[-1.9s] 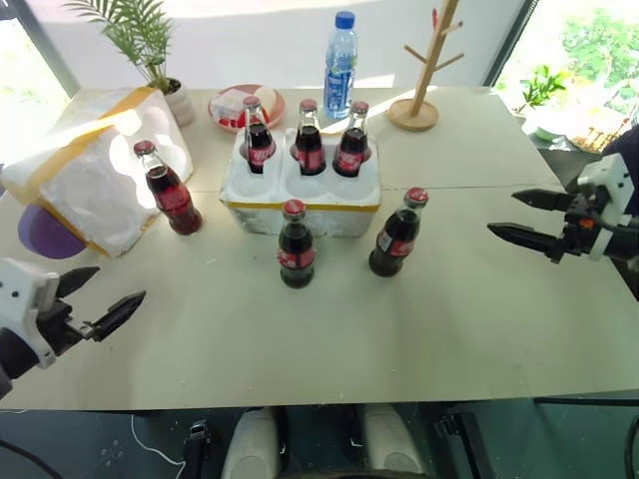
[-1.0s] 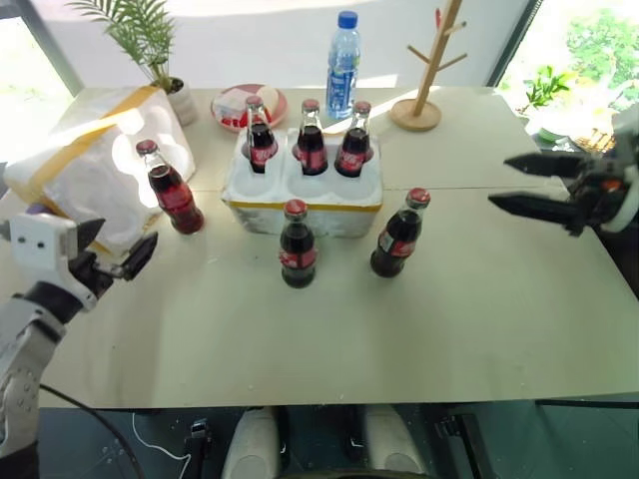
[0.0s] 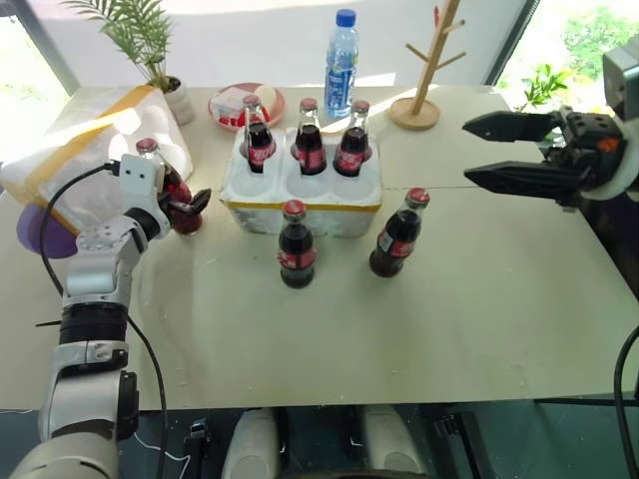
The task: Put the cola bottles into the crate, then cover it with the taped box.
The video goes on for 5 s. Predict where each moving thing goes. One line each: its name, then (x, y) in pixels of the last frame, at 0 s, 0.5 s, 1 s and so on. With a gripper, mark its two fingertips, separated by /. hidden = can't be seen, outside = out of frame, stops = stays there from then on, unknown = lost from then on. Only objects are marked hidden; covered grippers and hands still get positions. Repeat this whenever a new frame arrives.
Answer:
glass cola bottle: (174, 193) (182, 141) (224, 105) (255, 150) (253, 161) stops
glass cola bottle: (298, 246) (298, 246) (298, 246) (298, 246) (298, 246) (298, 246) (298, 246) (296, 242) (320, 140) (317, 133) (317, 158)
left gripper: (170, 182)/(211, 190) (200, 141)/(229, 148) (248, 114)/(269, 121) (264, 152)/(285, 167) (242, 121)/(266, 150) (266, 191)/(275, 235) (297, 218)/(304, 261) (306, 232)/(314, 264) (335, 147)/(352, 164) (330, 141)/(344, 155) (317, 156)/(344, 181)
right gripper: (462, 127)/(463, 173) (465, 118)/(461, 163) (465, 122)/(455, 166) (459, 137)/(445, 177) (460, 132)/(447, 175) (457, 136)/(447, 179) (458, 141)/(450, 184) (457, 140)/(446, 182) (459, 140)/(447, 181) (457, 140)/(444, 181) (455, 141)/(442, 181)

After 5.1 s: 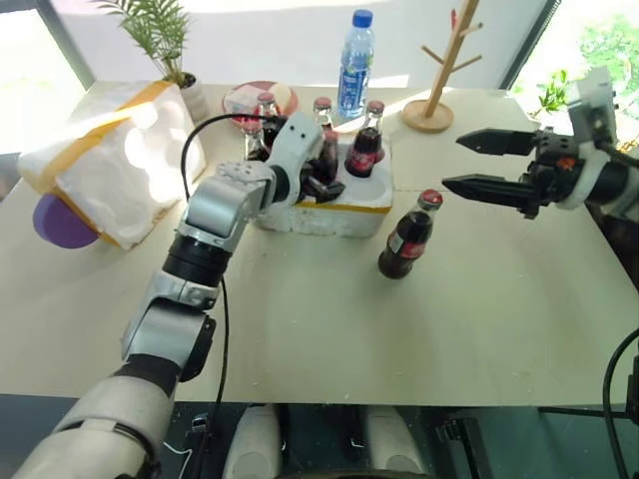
glass cola bottle: (398, 237) (398, 237) (398, 237) (398, 237) (402, 226) (368, 148) (358, 167) stops
white foam box with yellow tape: (103, 168) (103, 168) (103, 168) (103, 168) (103, 168) (103, 168) (103, 168) (103, 168) (103, 168) (103, 168) (97, 104)
left gripper: (315, 159)/(345, 187) (323, 85)/(356, 114) (235, 183)/(238, 230) (238, 198)/(242, 246) (231, 196)/(239, 242) (219, 187)/(233, 232) (210, 187)/(227, 231) (46, 191)/(81, 230) (21, 193)/(43, 245) (62, 217)/(80, 235) (50, 168)/(66, 182)
right gripper: (455, 141)/(441, 182) (486, 151)/(468, 190) (454, 220)/(433, 254) (404, 229)/(384, 253) (395, 220)/(370, 239) (355, 153)/(337, 168) (349, 158)/(330, 186) (433, 132)/(411, 171) (415, 139)/(401, 186) (419, 146)/(403, 191) (436, 153)/(419, 197)

